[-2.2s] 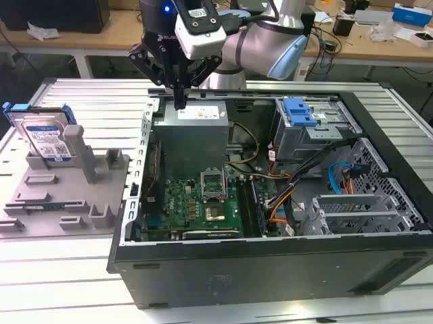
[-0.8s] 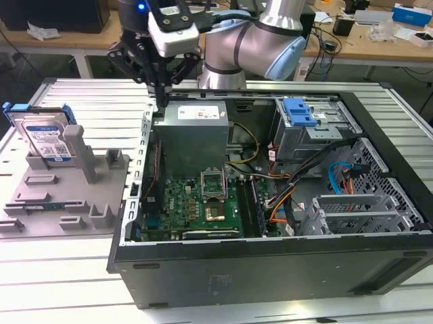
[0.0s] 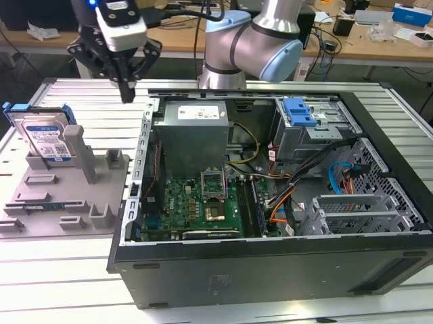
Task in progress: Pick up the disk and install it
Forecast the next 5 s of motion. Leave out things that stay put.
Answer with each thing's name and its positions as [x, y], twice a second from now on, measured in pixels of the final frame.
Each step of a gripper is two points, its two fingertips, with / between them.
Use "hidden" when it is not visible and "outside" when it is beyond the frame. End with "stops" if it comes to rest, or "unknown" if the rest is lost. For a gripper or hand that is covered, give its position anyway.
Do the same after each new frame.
gripper: [128, 100]/[128, 100] [116, 98]/[115, 98] [102, 96]/[102, 96] [91, 94]/[91, 94] [82, 91]/[82, 91] [70, 88]/[70, 88] [60, 85]/[60, 85] [50, 83]/[50, 83] stops

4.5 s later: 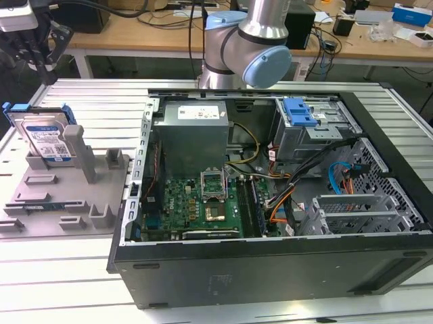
gripper: [48, 82]/[48, 82] [48, 82]/[48, 82] [48, 83]/[48, 82] [47, 83]/[47, 83] [47, 83]/[47, 83] [47, 84]/[46, 84] [52, 83]/[40, 85] [58, 80]/[32, 86] [59, 80]/[32, 87] [58, 81]/[32, 89] [58, 81]/[33, 91]

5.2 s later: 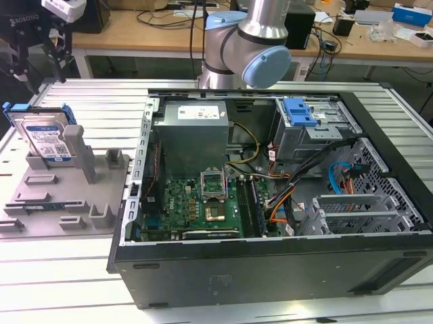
gripper: [57, 82]/[33, 91] [56, 82]/[34, 92] [56, 82]/[35, 93] [55, 82]/[36, 94] [54, 82]/[37, 95] [53, 83]/[38, 96] [53, 83]/[38, 96] [55, 82]/[40, 95] [54, 83]/[43, 96] [52, 85]/[41, 98] [47, 86]/[37, 100]

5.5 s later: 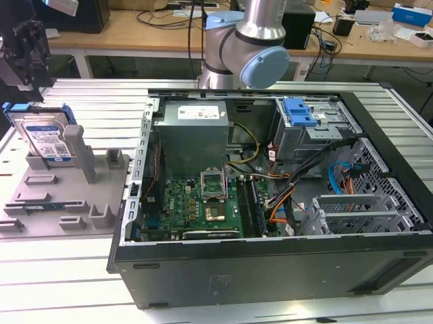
gripper: [44, 87]/[34, 101] [41, 89]/[32, 102] [31, 90]/[21, 103] [27, 92]/[17, 105] [25, 95]/[15, 109] [25, 98]/[16, 112] [25, 100]/[17, 114] [26, 102]/[17, 116] [27, 104]/[18, 118] stops

